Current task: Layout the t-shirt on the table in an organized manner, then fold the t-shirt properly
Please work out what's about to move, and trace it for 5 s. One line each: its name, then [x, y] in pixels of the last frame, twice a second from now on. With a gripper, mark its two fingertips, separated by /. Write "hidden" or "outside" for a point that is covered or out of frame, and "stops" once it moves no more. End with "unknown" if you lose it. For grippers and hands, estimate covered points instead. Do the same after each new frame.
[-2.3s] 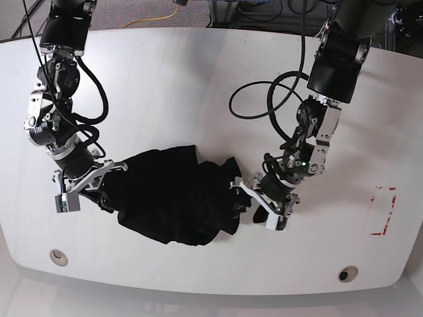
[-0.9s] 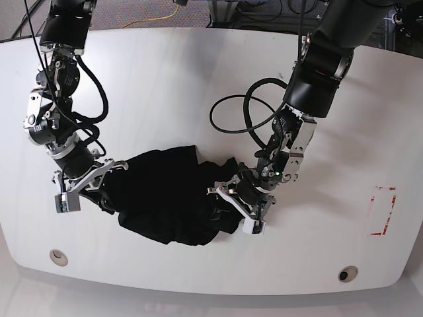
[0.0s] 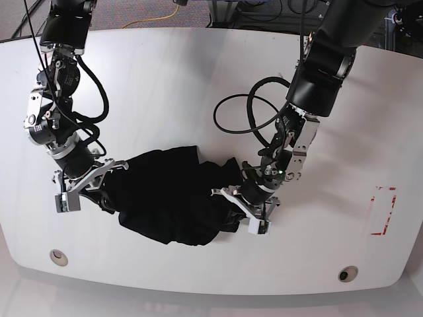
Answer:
black t-shirt: [178, 195] [192, 200] [211, 225] [230, 252] [251, 280] [268, 291] [278, 296] [265, 271] [233, 218] [217, 183] [218, 166]
robot's left gripper: [230, 226]/[229, 226] [246, 237]/[246, 237] [303, 272]/[302, 272] [348, 308]/[348, 308] outside outside outside outside [319, 252]/[319, 252] [297, 179]/[297, 179] [293, 133]/[293, 133]
robot's right gripper: [115, 210]/[113, 210] [115, 215]/[113, 215] [105, 237]/[103, 237] [85, 279]/[83, 279] outside outside outside [97, 294]/[95, 294] [95, 215]/[94, 215] [90, 172]/[89, 171] [91, 146]/[90, 146]

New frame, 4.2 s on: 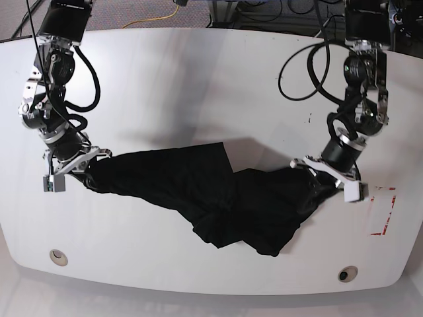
black t-shirt: [217, 193] [217, 175] [218, 158] [220, 145] [220, 140] stops
robot's left gripper: [305, 211]/[305, 211] [294, 155]/[294, 155] [291, 112]/[291, 112] [287, 91]/[287, 91] [287, 83]/[273, 81] [298, 91]/[279, 88] [328, 100]/[309, 99] [362, 142]/[343, 143] [390, 193]/[368, 195] [381, 206]/[359, 203] [380, 203]/[358, 200]
robot's right gripper: [96, 188]/[95, 188] [89, 159]/[88, 159] [92, 137]/[91, 137] [85, 129]/[79, 128] [98, 130]/[73, 125] [100, 138]/[73, 135] [142, 142]/[114, 145] [196, 139]/[167, 150] [220, 138]/[188, 153] [220, 135]/[189, 148] [214, 133]/[190, 143]

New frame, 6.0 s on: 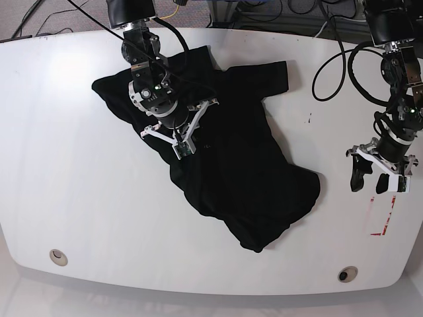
black t-shirt: [219, 141] [219, 142] [219, 142] [219, 142] [219, 141] [219, 140] [219, 140] [218, 140] [218, 140] [218, 140] [208, 145]
robot's left gripper: [377, 195]/[355, 193] [351, 193]/[330, 190] [321, 209]/[300, 206] [333, 223]/[314, 224] [347, 203]/[329, 206] [334, 195]/[318, 198] [315, 191]/[298, 194] [301, 192]/[289, 193] [302, 190]/[302, 190] [321, 200]/[321, 200] [344, 214]/[343, 214]
robot's right gripper: [196, 141]/[195, 142] [196, 147]/[194, 148] [194, 149]/[193, 150] [192, 141]/[191, 141] [193, 135]/[191, 136] [193, 135]/[192, 136] [194, 135]/[192, 136] [194, 135]/[193, 136] [186, 138]/[185, 139] [145, 155]/[144, 155] [109, 178]/[108, 179]

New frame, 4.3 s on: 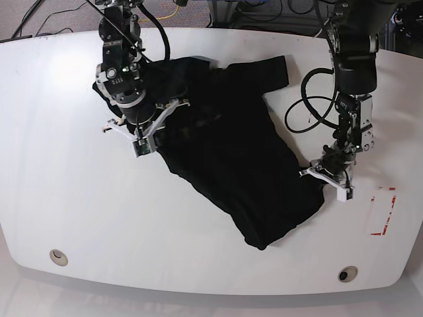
black t-shirt: [221, 140] [213, 139] [201, 153] [197, 179] [192, 205] [198, 265] [196, 301] [197, 262] [211, 197] [210, 174] [203, 160]
robot's left gripper: [314, 193]/[314, 193] [333, 201]/[333, 201] [350, 228]/[350, 228] [358, 242]/[358, 242] [376, 273]/[375, 273] outside outside [399, 297]/[398, 297] [389, 216]/[388, 216] [389, 181]/[389, 181] [384, 154]/[384, 154]
robot's right gripper: [161, 146]/[160, 147] [114, 170]/[113, 170] [99, 201]/[97, 202] [92, 224]/[91, 224] [85, 261]/[83, 262] outside outside [67, 267]/[65, 268] [105, 185]/[104, 185] [120, 149]/[119, 150] [138, 118]/[137, 118]

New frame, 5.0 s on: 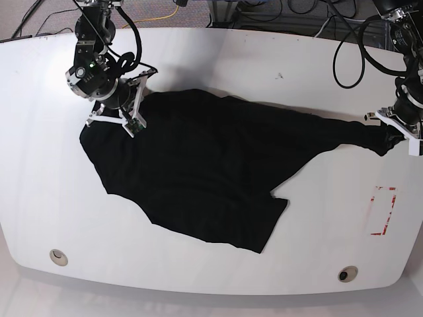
robot's left gripper: [384, 153]/[383, 153] [382, 126]/[382, 126] [400, 121]/[376, 119] [418, 132]/[394, 132] [401, 176]/[375, 175] [363, 196]/[337, 193] [400, 198]/[374, 198] outside/[398, 187] outside/[406, 177] stops
robot's right gripper: [140, 116]/[139, 116] [156, 90]/[147, 96] [159, 80]/[139, 95] [155, 90]/[134, 105] [152, 133]/[130, 149] [157, 164]/[134, 179] [197, 180]/[174, 192] [227, 180]/[207, 189] [241, 183]/[222, 189] [256, 173]/[238, 179] [257, 175]/[239, 181]

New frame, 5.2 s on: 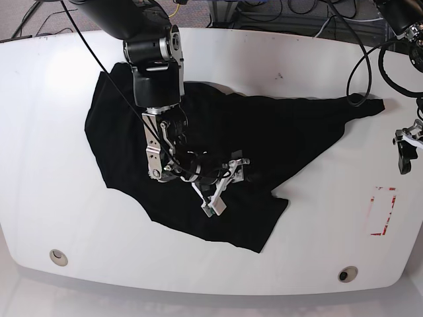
black t-shirt: [204, 151] [204, 151] [204, 151] [204, 151] [204, 150] [204, 150] [204, 149] [204, 147] [204, 145] [204, 142] [204, 137]
robot's left gripper: outside/[406, 176] outside/[405, 176] outside/[405, 176] outside/[404, 176] outside/[404, 176] outside/[404, 176] outside/[401, 184] outside/[403, 191] outside/[404, 193] outside/[403, 193] [421, 191]/[394, 193]
robot's right gripper: [256, 179]/[237, 183] [248, 186]/[229, 189] [248, 172]/[228, 175] [265, 166]/[249, 170] [256, 172]/[255, 172] [262, 174]/[261, 174] [285, 114]/[284, 114] [275, 107]/[275, 107] [266, 85]/[266, 85] [248, 72]/[247, 72] [244, 62]/[244, 62]

